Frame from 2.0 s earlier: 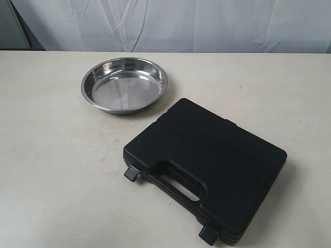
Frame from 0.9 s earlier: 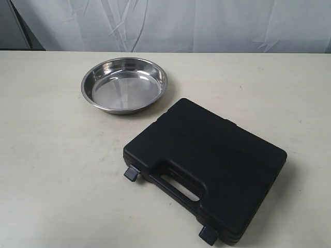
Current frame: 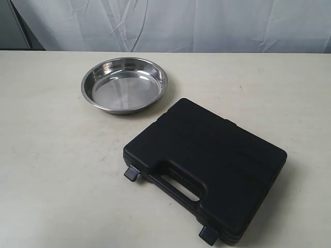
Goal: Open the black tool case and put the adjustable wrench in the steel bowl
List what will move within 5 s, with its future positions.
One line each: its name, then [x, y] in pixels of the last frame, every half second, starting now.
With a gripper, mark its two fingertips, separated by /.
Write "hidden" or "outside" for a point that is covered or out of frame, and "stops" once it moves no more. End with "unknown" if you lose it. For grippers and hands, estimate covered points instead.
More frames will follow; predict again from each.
black tool case: [205, 168] [205, 168] [205, 168] [205, 168] [205, 168] [205, 168] [205, 167] [203, 164] [200, 157] [203, 144] [208, 134]
black-handled adjustable wrench: hidden hidden hidden hidden hidden hidden hidden hidden hidden [202, 150] [204, 144]
robot's right gripper: outside [235, 61]/[235, 61] [178, 142]/[178, 142] [150, 199]/[163, 175] [156, 198]/[168, 175] [158, 202]/[169, 180] [160, 195]/[166, 185] [158, 180]/[164, 170] [171, 144]/[176, 134] [183, 109]/[187, 101] [192, 88]/[195, 81]

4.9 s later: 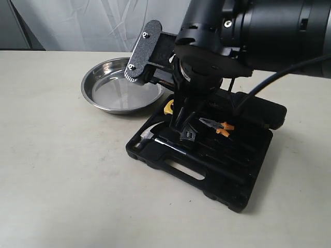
black tool case: [206, 136] [215, 124] [225, 113] [238, 107] [251, 100] [253, 105] [248, 121] stops
black-handled adjustable wrench: [204, 145] [206, 138] [210, 132] [219, 130] [227, 128] stops
robot's right gripper: [191, 92]/[194, 84] [197, 78]/[200, 71] [224, 47]/[228, 40] [258, 29]/[262, 23] [278, 24]/[283, 18] [298, 37]/[319, 18] [299, 69]/[300, 69] [195, 106]/[195, 106] [229, 59]/[229, 59] [299, 109]/[299, 109] [193, 101]/[193, 101]

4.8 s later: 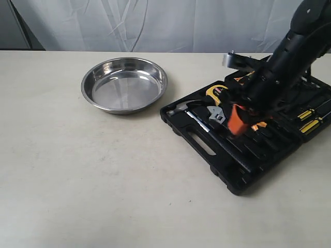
black-handled adjustable wrench: [228, 128] [228, 128] [228, 128] [228, 128] [227, 126] [223, 116] [218, 105] [192, 75] [143, 58] [113, 59] [107, 68]
robot's right gripper: [237, 135]/[237, 135] [214, 50]/[214, 50] [261, 79]/[261, 79] [244, 119]/[246, 118] [220, 127]/[234, 120] [221, 135]/[233, 129] [221, 125]/[229, 121] [181, 79]/[190, 74] [129, 44]/[139, 40] [99, 50]/[109, 47] [98, 62]/[108, 59]

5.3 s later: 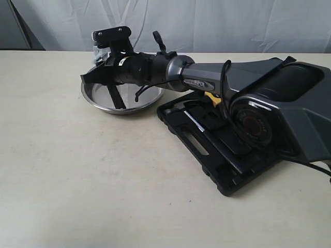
black-handled adjustable wrench: [110, 80] [126, 87] stops
robot's right gripper: [98, 72]/[111, 68] [96, 62]/[99, 61] [113, 63]/[113, 63] [179, 51]/[179, 51] outside outside outside outside stops

